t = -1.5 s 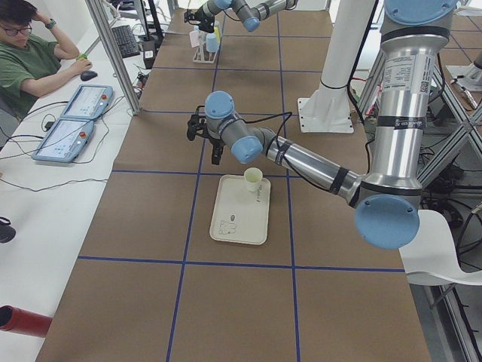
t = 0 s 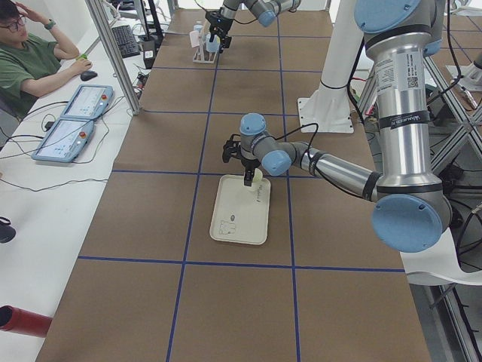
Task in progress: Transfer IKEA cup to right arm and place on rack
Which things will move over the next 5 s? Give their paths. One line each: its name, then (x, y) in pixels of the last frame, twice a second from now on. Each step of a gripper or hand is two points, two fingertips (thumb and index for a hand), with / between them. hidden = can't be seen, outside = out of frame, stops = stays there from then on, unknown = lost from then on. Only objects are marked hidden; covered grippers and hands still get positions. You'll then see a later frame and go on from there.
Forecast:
pale cream cup: (253, 179) (253, 179) (253, 179) (253, 179) (253, 179) (247, 174) (239, 167) (231, 147) (224, 117) hidden hidden
human hand (with wristwatch) on the left: (24, 15)/(16, 5) (28, 16)/(20, 6) (31, 16)/(24, 7) (33, 14)/(26, 6) (32, 10)/(24, 3) (31, 10)/(23, 3) (31, 11)/(23, 5) (31, 12)/(23, 6) (30, 12)/(23, 6) (31, 13)/(24, 7) (32, 15)/(26, 9)
robot's left gripper: (248, 186)/(252, 169) (252, 182)/(254, 174) (253, 183)/(254, 175) (253, 183)/(254, 175) (253, 186)/(254, 178) (253, 182)/(253, 181) (246, 180)/(246, 180) (232, 156)/(232, 155) (228, 116)/(228, 115) (229, 88)/(229, 88) (231, 74)/(231, 74)
robot's right gripper: (220, 54)/(211, 44) (222, 56)/(213, 46) (223, 56)/(214, 47) (223, 57)/(214, 47) (224, 57)/(215, 48) (224, 58)/(215, 49) (225, 58)/(215, 49) (223, 61)/(212, 53) (219, 69)/(206, 62) (225, 74)/(211, 66) (234, 76)/(219, 68)

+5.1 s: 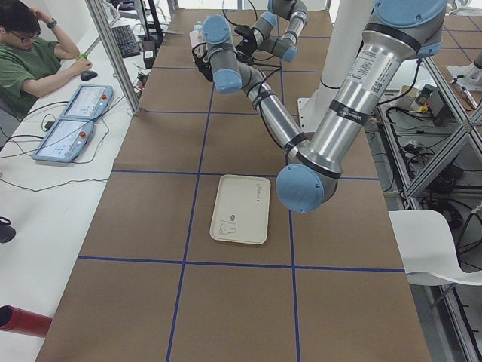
robot's left gripper: (231, 73)/(231, 73) (231, 68)/(231, 68) (231, 69)/(231, 69) (232, 69)/(232, 69) (234, 69)/(234, 68) (235, 67)/(235, 67) (236, 67)/(235, 67) (236, 67)/(236, 67) (237, 68)/(237, 67) (237, 68)/(237, 67) (241, 72)/(233, 61)

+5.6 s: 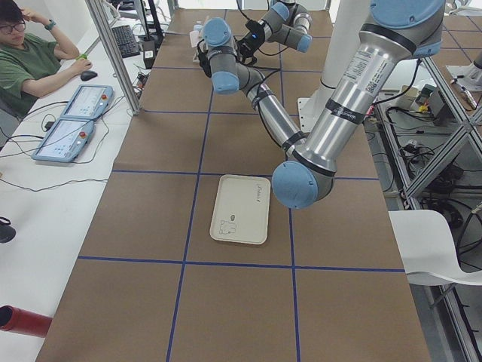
pale cream cup: hidden hidden (221, 43) (217, 28) (213, 13) hidden hidden hidden (199, 11) (199, 14) (200, 17)
robot's left gripper: (241, 77)/(232, 58) (234, 96)/(228, 75) (223, 120)/(220, 99) (205, 153)/(210, 134) (197, 171)/(207, 153) (200, 177)/(210, 159) stops
robot's right gripper: (234, 74)/(224, 65) (231, 67)/(221, 56) (224, 54)/(214, 45) (220, 35)/(209, 28) (217, 7)/(207, 5) outside outside outside (198, 1)/(190, 4) (197, 3)/(189, 6) (197, 4)/(190, 8)

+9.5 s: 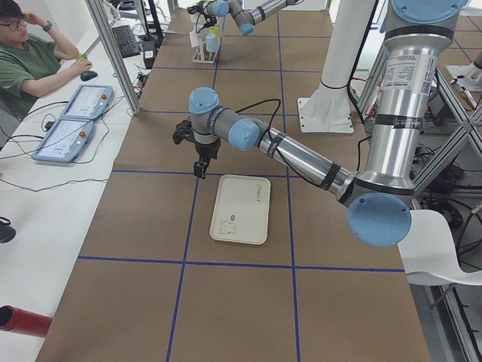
robot's left gripper: (203, 177)/(214, 159) (203, 177)/(214, 159) (204, 177)/(214, 159) (203, 175)/(214, 157) (202, 174)/(213, 156) (194, 181)/(207, 163) (193, 189)/(206, 170) (197, 214)/(210, 193) (221, 252)/(230, 226) (228, 258)/(235, 230) (230, 260)/(236, 233)
robot's right gripper: (196, 6)/(188, 10) (198, 6)/(188, 11) (198, 6)/(187, 11) (198, 12)/(185, 12) (204, 26)/(191, 18) (206, 31)/(197, 23) (208, 22)/(201, 14) (221, 12)/(218, 5) (242, 6)/outside (247, 6)/outside (247, 6)/outside

